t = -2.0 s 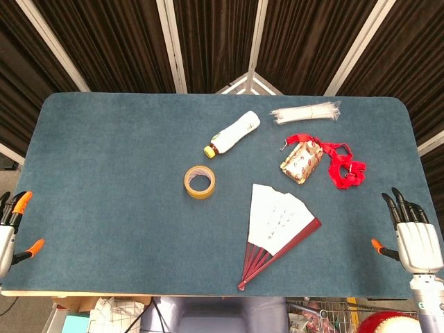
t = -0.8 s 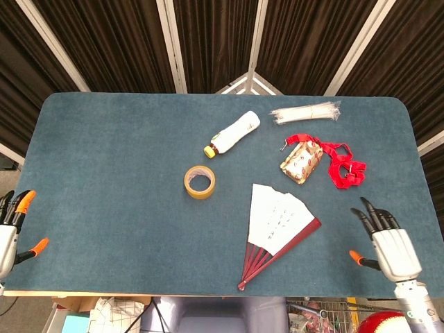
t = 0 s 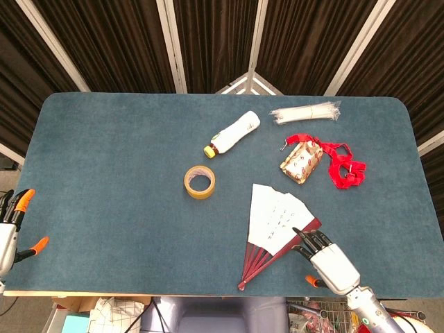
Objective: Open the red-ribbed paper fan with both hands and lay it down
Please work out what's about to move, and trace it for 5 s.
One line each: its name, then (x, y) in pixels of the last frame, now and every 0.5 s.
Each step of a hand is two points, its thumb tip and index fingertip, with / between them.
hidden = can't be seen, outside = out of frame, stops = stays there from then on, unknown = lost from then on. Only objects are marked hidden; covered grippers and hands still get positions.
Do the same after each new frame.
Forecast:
red-ribbed paper fan: (277, 228) (277, 228) (277, 228) (277, 228) (277, 228) (278, 228) (280, 229) (287, 226) (284, 215) (263, 215) (225, 213)
left robot hand: (47, 237)/(33, 190) (47, 237)/(33, 189) (47, 236)/(33, 189) (48, 236)/(34, 189) (50, 236)/(38, 188) (52, 235)/(40, 188) (53, 236)/(42, 189) (54, 237)/(43, 189) (55, 237)/(44, 190) (62, 236)/(49, 188) (73, 234)/(61, 183)
right robot hand: (307, 277)/(293, 248) (296, 275)/(282, 248) (288, 273)/(273, 246) (281, 270)/(267, 246) (274, 266)/(263, 246) (272, 264)/(263, 246) (273, 262)/(266, 248) (286, 257)/(279, 245) (285, 237)/(284, 230) (260, 212)/(264, 201) (222, 215)/(228, 206)

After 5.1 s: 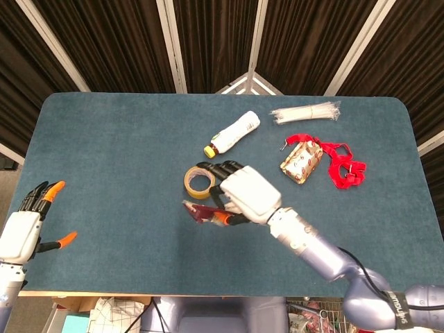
red-ribbed paper fan: (217, 212) (179, 225) (155, 230) (143, 237) (142, 239) (146, 236) (156, 229) (170, 218) (178, 209) (189, 202) (210, 189)
left robot hand: (76, 233)/(64, 182) (103, 234)/(98, 184) (121, 234)/(121, 188) (131, 239)/(137, 199) (142, 246)/(150, 208) (142, 244)/(151, 219) (138, 234)/(141, 222) (136, 224)/(136, 216) (134, 221)/(133, 212) (134, 218)/(133, 209) (142, 214)/(141, 206)
right robot hand: (214, 215)/(221, 207) (182, 234)/(186, 227) (158, 236)/(166, 230) (149, 243)/(158, 237) (149, 243)/(158, 238) (151, 242)/(161, 237) (169, 237)/(175, 230) (197, 228)/(198, 220) (216, 219)/(217, 210) (233, 206)/(238, 199) (256, 191)/(262, 184)

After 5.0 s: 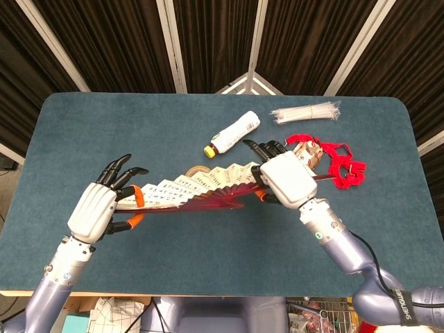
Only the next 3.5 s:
red-ribbed paper fan: (210, 189) (222, 185) (240, 189) (245, 193) (240, 201) (234, 208) stops
left robot hand: (142, 214)/(141, 206) (157, 214)/(156, 206) (188, 216)/(197, 187) (199, 209)/(216, 168) (185, 196)/(202, 155) (136, 196)/(145, 151) (75, 218)/(72, 171) (35, 241)/(24, 198)
right robot hand: (256, 191)/(262, 184) (282, 181)/(286, 175) (293, 179)/(290, 148) (317, 176)/(308, 135) (346, 183)/(337, 149) (347, 208)/(338, 168) (341, 230)/(335, 182) (375, 248)/(383, 201)

